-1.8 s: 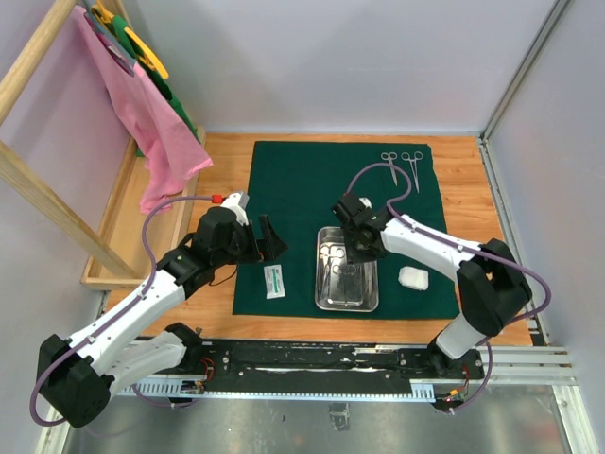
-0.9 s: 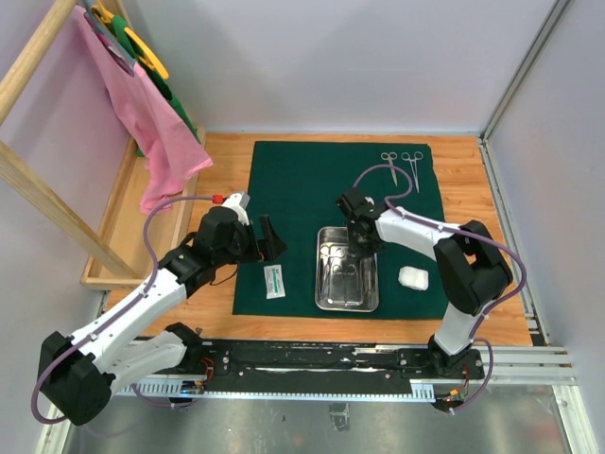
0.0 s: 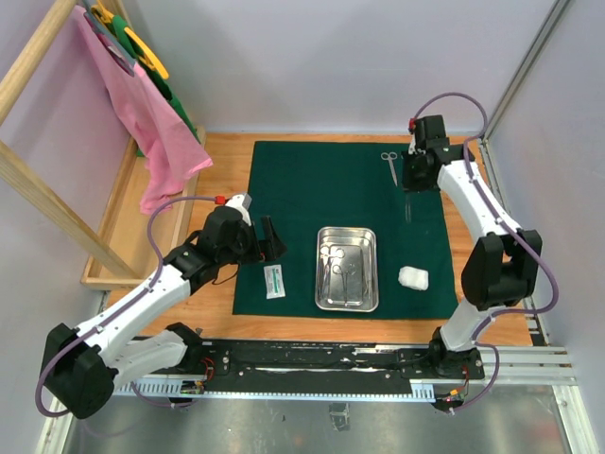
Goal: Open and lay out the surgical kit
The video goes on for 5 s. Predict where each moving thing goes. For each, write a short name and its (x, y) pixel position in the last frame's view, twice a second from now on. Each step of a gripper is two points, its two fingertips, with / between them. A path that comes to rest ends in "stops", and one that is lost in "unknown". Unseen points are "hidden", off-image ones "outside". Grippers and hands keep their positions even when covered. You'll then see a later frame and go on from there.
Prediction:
short steel tweezers: (408, 207) (426, 219) stops
long steel tweezers: (368, 280) (368, 280) (368, 280) (368, 280) (368, 280) (368, 280) (368, 280) (367, 280) (365, 278) (356, 262) (348, 252)
robot's left gripper: (257, 250)/(285, 247) (257, 252)/(285, 249) (258, 252)/(286, 249) (259, 249)/(287, 246) (258, 245)/(287, 242) (257, 242)/(286, 238) (259, 245)/(287, 243) (262, 247)/(289, 245) (263, 248)/(289, 247) (261, 247)/(288, 245) (272, 240)/(298, 235)
robot's right gripper: (405, 190)/(405, 190) (421, 205)/(421, 205) (422, 211)/(422, 211) (422, 207)/(424, 207) (416, 195)/(425, 195) (363, 243)/(372, 242) (357, 271)/(364, 270) (361, 282)/(369, 281) (367, 283)/(368, 283) (360, 258)/(361, 258) (350, 265)/(351, 265)

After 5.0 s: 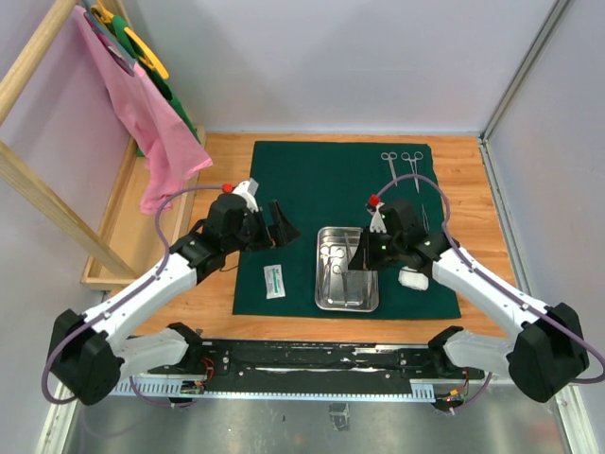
long steel tweezers: (348, 252) (339, 251) (343, 249) (357, 235) (388, 215) (401, 219) (401, 223) stops
robot's left gripper: (274, 238)/(299, 233) (317, 237)/(334, 233) (340, 242)/(346, 240) (352, 234)/(352, 234) (388, 203)/(388, 203) (395, 215)/(395, 215) (400, 217)/(400, 217) (400, 214)/(400, 214) (403, 214)/(404, 213) (401, 216)/(411, 211) (396, 189)/(413, 180)
robot's right gripper: (349, 266)/(350, 266) (341, 265)/(342, 265) (344, 264)/(345, 264) (347, 263)/(353, 263) (400, 237)/(417, 237) (411, 248)/(429, 248) (409, 250)/(426, 251) (411, 251)/(427, 252) (410, 250)/(427, 251) (409, 250)/(425, 252) (410, 244)/(426, 245)

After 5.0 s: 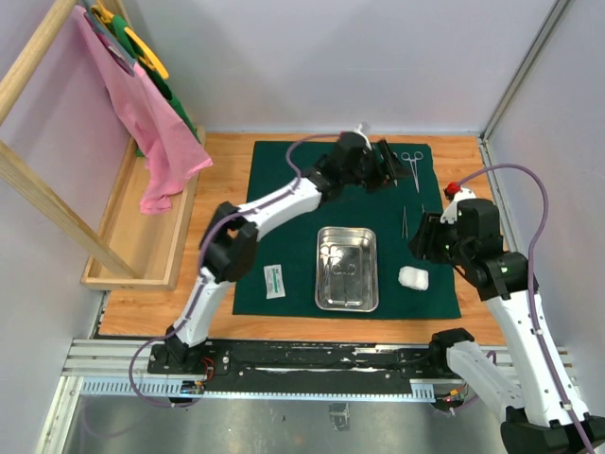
robot's left gripper: (393, 183)/(411, 173) (296, 228)/(322, 224) (269, 260)/(295, 256) (266, 268)/(293, 265) stops
robot's right gripper: (410, 244)/(426, 245) (375, 256)/(388, 257) (345, 286)/(359, 284) (330, 287)/(342, 286) (324, 267)/(334, 267) (331, 249)/(339, 250) (333, 251)/(340, 251) (336, 249)/(336, 249) (337, 238)/(337, 238) (339, 238)/(342, 238) (340, 284)/(350, 282)

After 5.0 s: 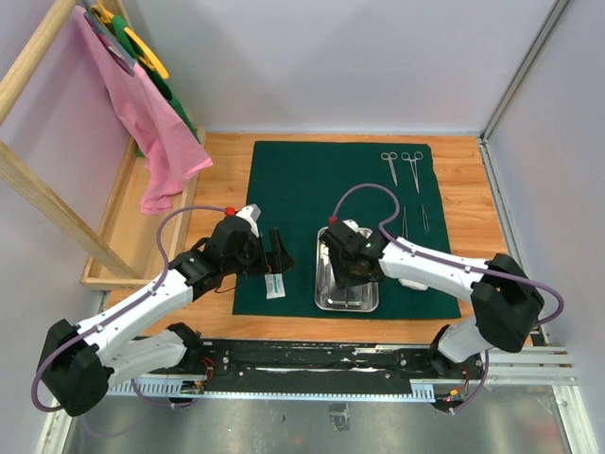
ring-handled steel forceps: (336, 268) (336, 268) (336, 268) (336, 268) (337, 264) (340, 256) (353, 201) (361, 165) stops
robot's left gripper: (266, 265)/(293, 262) (266, 264)/(293, 261) (264, 263)/(291, 260) (261, 264)/(288, 260) (258, 261)/(285, 257) (254, 257)/(281, 253) (252, 257)/(280, 252) (254, 256)/(282, 252) stops
robot's right gripper: (340, 285)/(350, 283) (339, 284)/(348, 281) (340, 285)/(345, 283) (341, 283)/(343, 283) (342, 278)/(343, 278) (349, 269)/(350, 269) (370, 220)/(372, 219) (357, 169)/(358, 169) (363, 177)/(364, 177) (363, 180)/(364, 180) (360, 182)/(368, 182)

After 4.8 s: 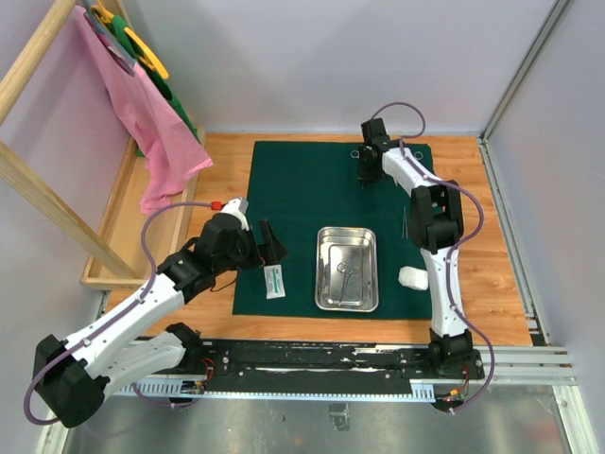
robot's left gripper: (257, 254)/(285, 249) (258, 247)/(286, 244) (267, 241)/(295, 241) (269, 246)/(296, 245) (267, 249)/(295, 246) (266, 256)/(292, 254) (267, 250)/(293, 249) (263, 254)/(289, 252) stops
robot's right gripper: (363, 182)/(364, 182) (361, 169)/(376, 171) (371, 167)/(402, 169) (371, 240)/(398, 243) (363, 252)/(387, 253) (356, 262)/(380, 262) (329, 278)/(336, 277) (314, 289)/(322, 288) (313, 287)/(315, 287) (329, 278)/(329, 278) (325, 290)/(332, 288)

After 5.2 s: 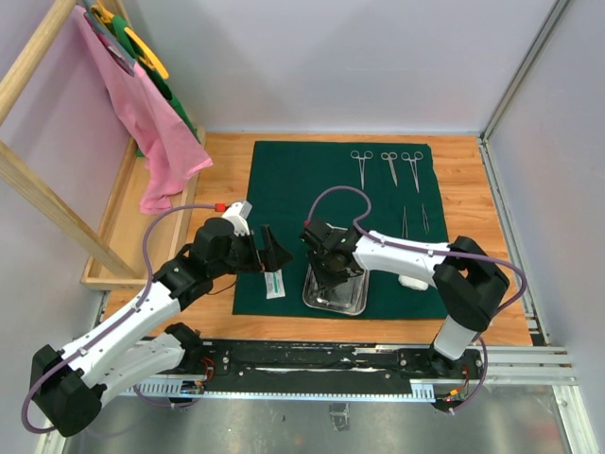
steel scalpel handle: (320, 281) (320, 281) (320, 280) (320, 275) (307, 235) (297, 205) (301, 214) stops
robot's left gripper: (266, 256)/(291, 256) (265, 258)/(290, 259) (263, 259)/(288, 261) (262, 260)/(287, 262) (257, 258)/(283, 259) (253, 257)/(279, 257) stops
robot's right gripper: (321, 289)/(328, 287) (321, 292)/(326, 291) (325, 290)/(325, 290) (322, 268)/(322, 268) (313, 216)/(313, 216) (300, 224)/(300, 224) (304, 234)/(304, 234) (301, 229)/(311, 229) (336, 237)/(348, 236) (331, 274)/(342, 273) (314, 287)/(324, 288)

